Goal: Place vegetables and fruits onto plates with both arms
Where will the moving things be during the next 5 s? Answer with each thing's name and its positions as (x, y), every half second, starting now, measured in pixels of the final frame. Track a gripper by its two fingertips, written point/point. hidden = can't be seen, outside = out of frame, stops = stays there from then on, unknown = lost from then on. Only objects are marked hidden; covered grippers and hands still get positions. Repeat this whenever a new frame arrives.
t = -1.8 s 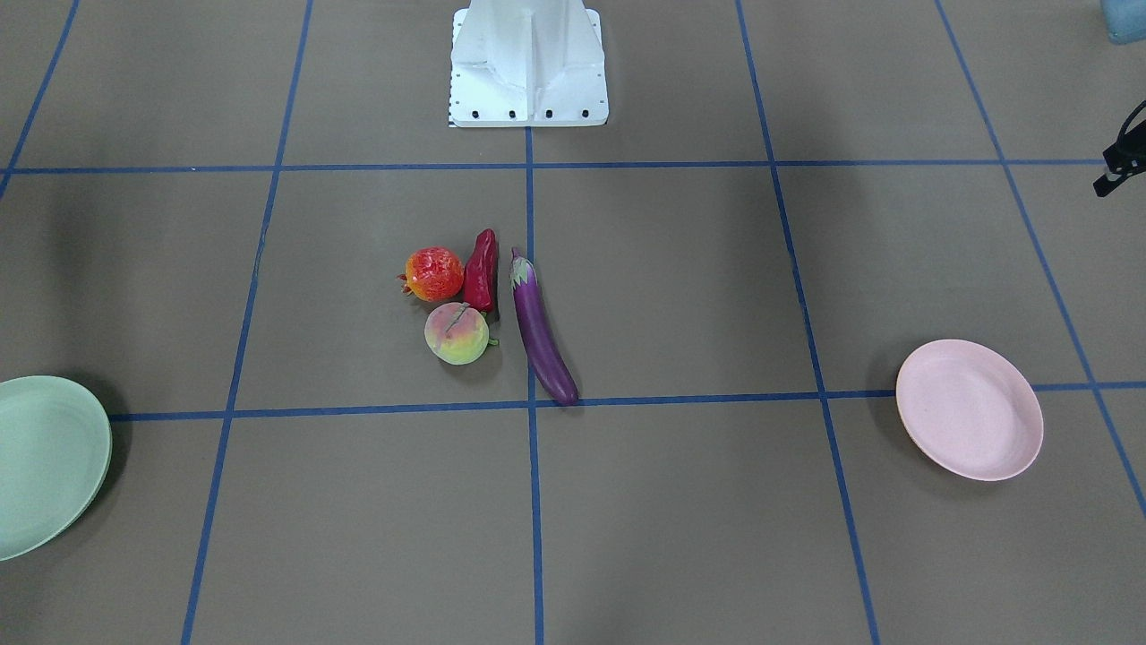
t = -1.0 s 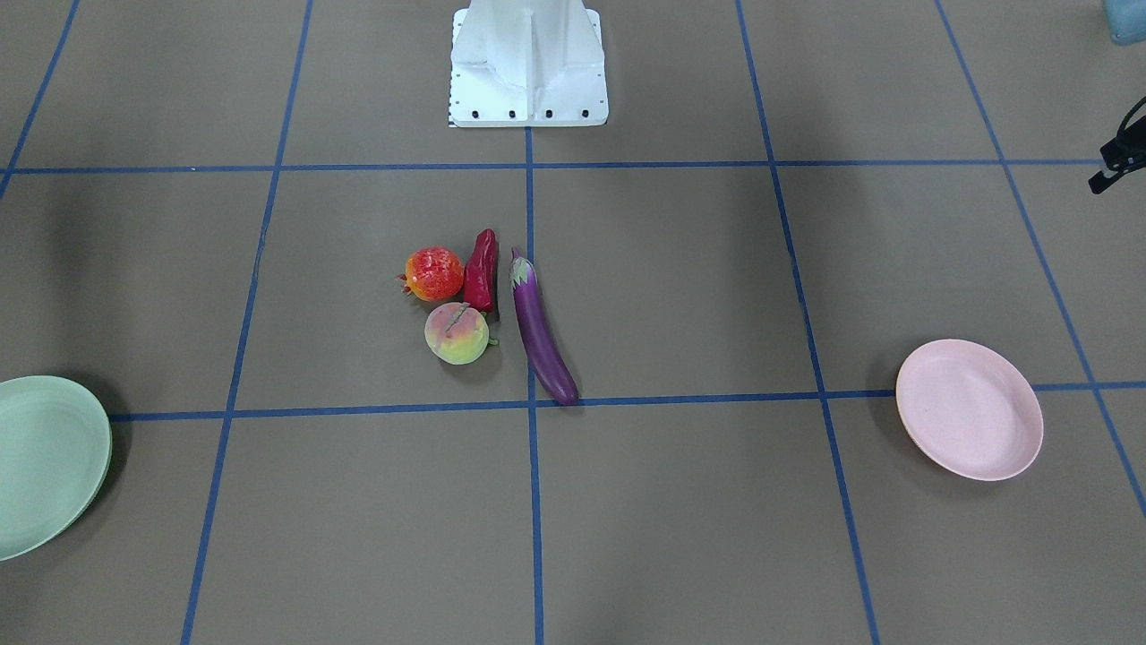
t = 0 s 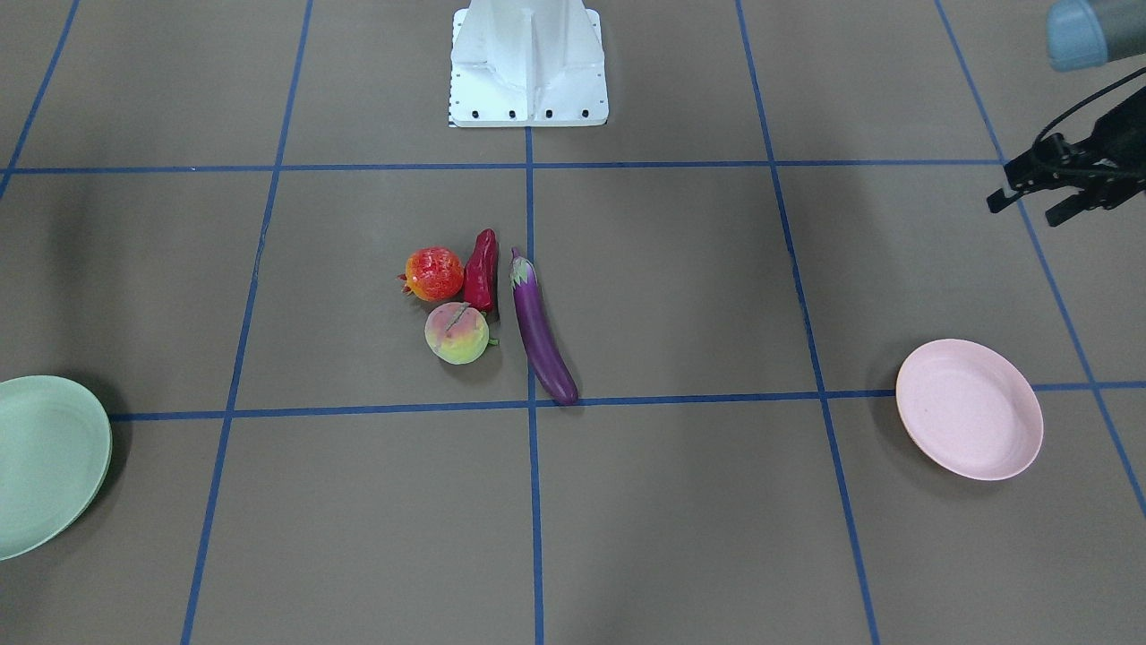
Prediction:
robot's left gripper: (1044, 223)/(989, 210) (818, 263)/(762, 259) (638, 302)/(578, 307) (584, 326)/(524, 333) (571, 331)/(511, 338) (563, 332)/(514, 337) (549, 341)/(515, 345) (543, 346)/(543, 346) (565, 344)/(522, 351) (574, 343)/(518, 353) (565, 342)/(515, 351)
robot's right gripper: outside outside (10, 263)/outside (15, 263)/outside (16, 264)/outside (16, 263)/outside (21, 265)/outside (24, 267)/outside (27, 267)/outside stops

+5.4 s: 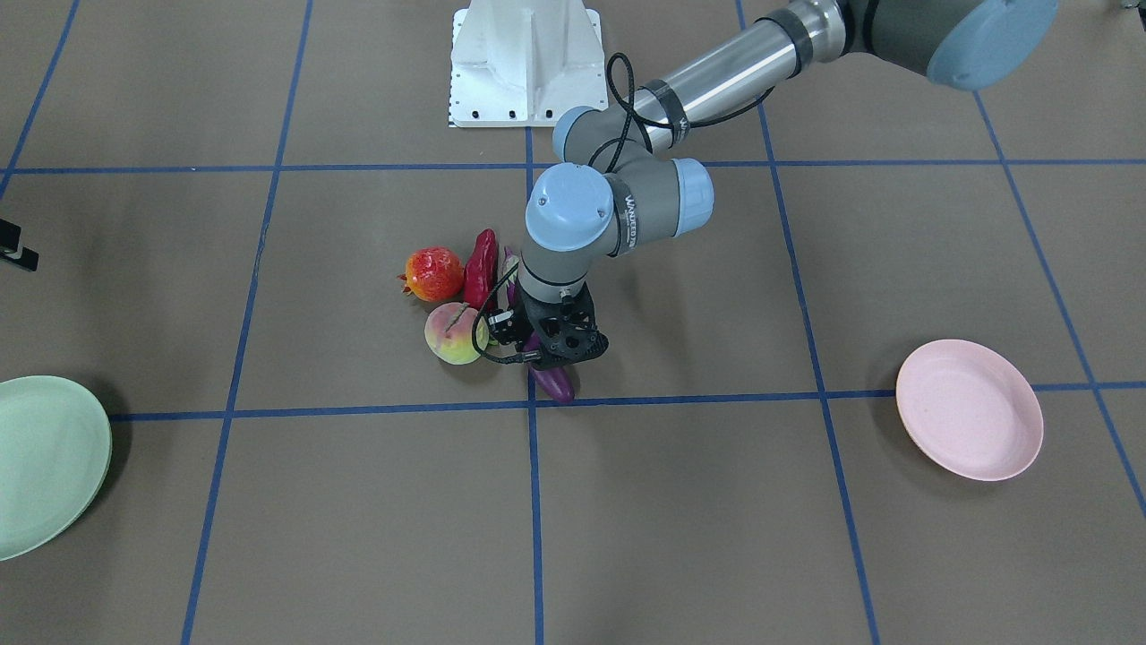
purple eggplant: (534, 330) (671, 376) (817, 409) (980, 417) stops
green-pink peach: (457, 333) (457, 333) (457, 333) (457, 333) (457, 333) (457, 333) (457, 333) (459, 333) (460, 333) (451, 343) (351, 395)
robot's left gripper: (543, 343)/(518, 348) (595, 375)/(567, 381) (849, 429)/(821, 431) (987, 434)/(960, 436) (1011, 429)/(982, 431) (1033, 425)/(966, 429) (1031, 425)/(963, 428) (1030, 423)/(963, 428) (1026, 423)/(959, 429) (1009, 423)/(942, 431) (908, 412)/(845, 422)
robot's right gripper: (35, 264)/outside (71, 267)/outside (177, 282)/(107, 299) (356, 282)/(289, 292) (448, 290)/(382, 295) (471, 321)/(408, 323) (474, 332)/(413, 333) (481, 336)/(422, 336) (483, 337)/(427, 333) (479, 346)/(430, 342) (408, 389)/(357, 383)

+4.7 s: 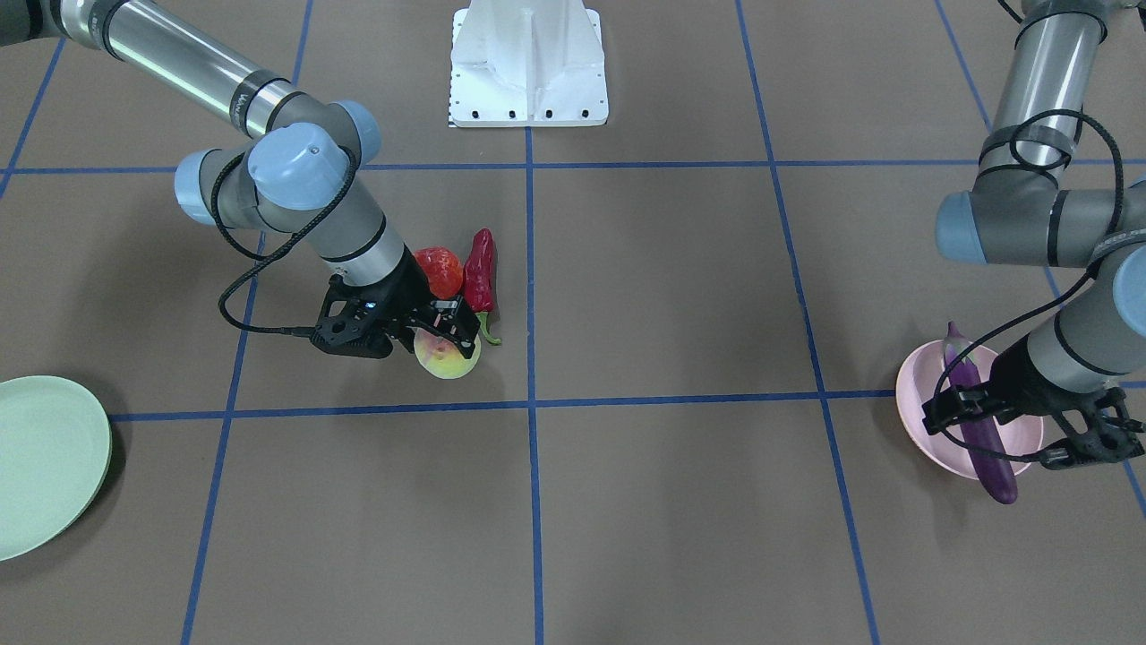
green-pink peach: (448, 348) (289, 426) (158, 469) (41, 493) hidden hidden hidden hidden (7, 500) stops
red chili pepper: (480, 279) (480, 279) (480, 279) (480, 279) (480, 279) (479, 282) (476, 292) (473, 302) (616, 350) (717, 365) (816, 378)
robot's left gripper: (994, 421)/(928, 429) (819, 391)/(757, 400) (631, 330)/(567, 332) (549, 275)/(491, 269) (515, 246)/(464, 232) (497, 254)/(454, 241) (490, 267)/(458, 258) (485, 281)/(469, 277) (609, 319)/(589, 317) (818, 344)/(801, 346) (913, 346)/(896, 348)
robot's right gripper: (467, 354)/(418, 349) (336, 425)/(283, 418) (123, 508)/(63, 497) (5, 522)/outside outside outside (2, 509)/outside (6, 511)/outside (54, 492)/outside (186, 418)/(125, 413) (295, 357)/(237, 354)

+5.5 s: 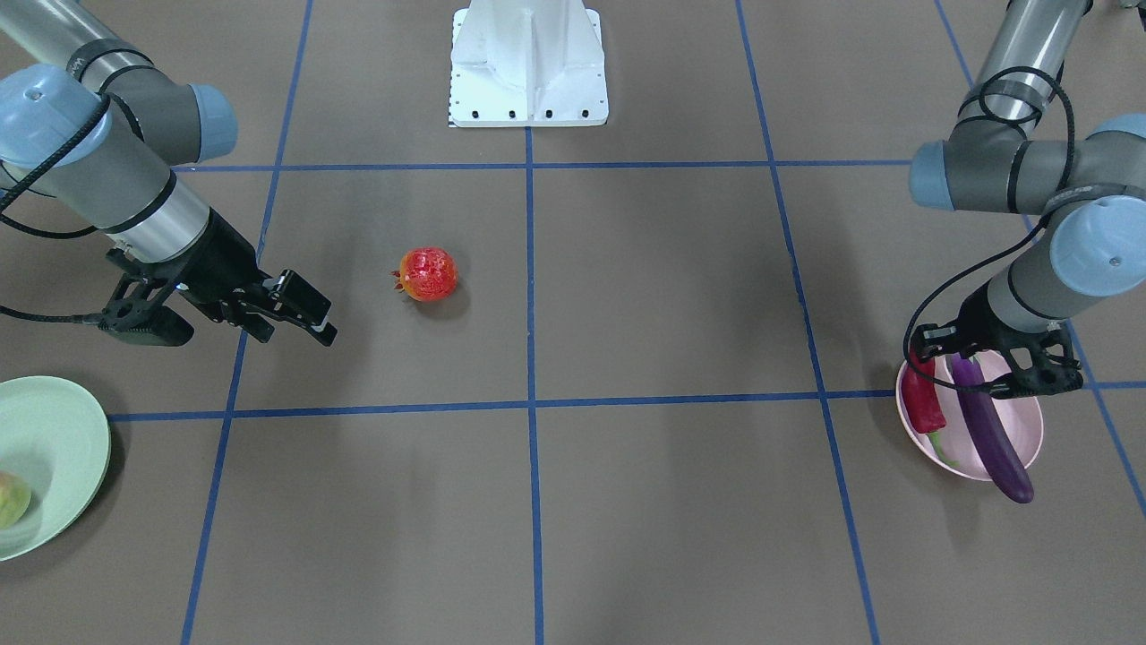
red pomegranate: (426, 274) (426, 274) (426, 274) (426, 274) (426, 274) (426, 274) (430, 274) (355, 321) (234, 396) (130, 448) (72, 443)
robot's left gripper: (959, 355)/(922, 359) (1004, 358)/(938, 367) (1001, 359)/(935, 368) (999, 360)/(933, 368) (999, 360)/(933, 368) (996, 358)/(931, 368) (995, 355)/(929, 364) stops
robot's right gripper: (331, 340)/(274, 338) (349, 327)/(292, 326) (405, 297)/(352, 292) (443, 280)/(392, 272) (451, 278)/(398, 268) (452, 277)/(399, 266) (452, 277)/(408, 267) (442, 284)/(398, 275) (330, 376)/(280, 362) (146, 463)/(94, 441) (97, 457)/(49, 432)

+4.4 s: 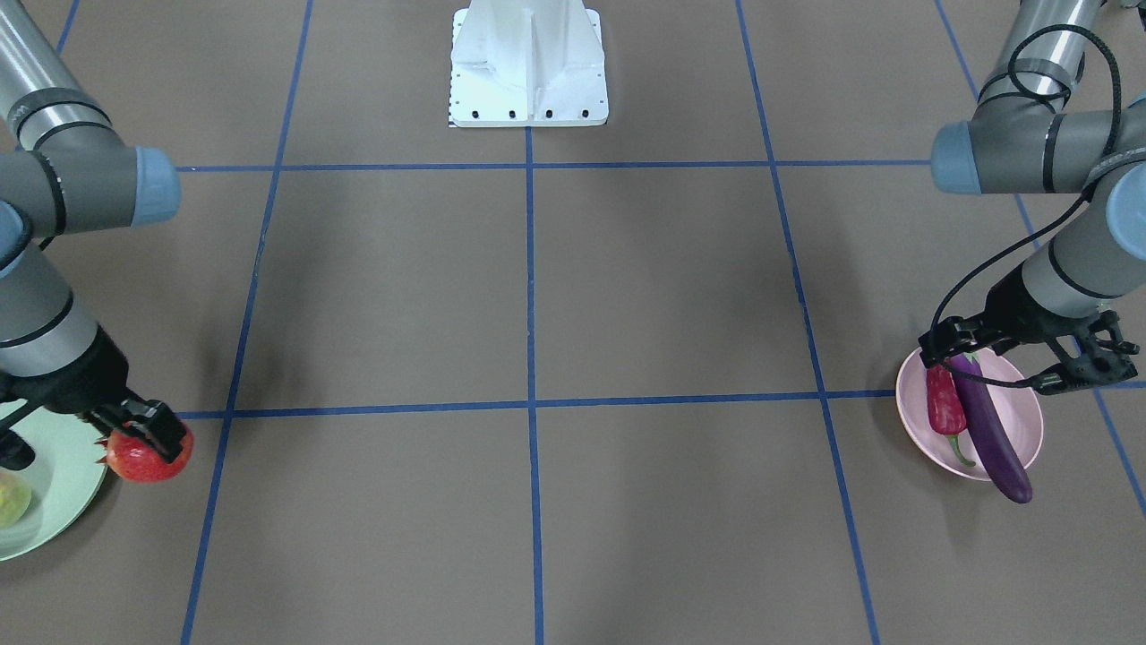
red pomegranate: (147, 450) (88, 444) (59, 430) (47, 415) (39, 406) stops
robot's left gripper: (992, 352)/(927, 362) (990, 350)/(925, 362) (988, 346)/(922, 357) (981, 337)/(915, 350) (1038, 335)/(969, 348) (1138, 328)/(1064, 328) outside outside outside outside outside
robot's right gripper: (181, 452)/(129, 432) (105, 462)/(56, 437) (77, 440)/(29, 416) (58, 431)/outside (28, 428)/outside outside outside outside outside outside outside

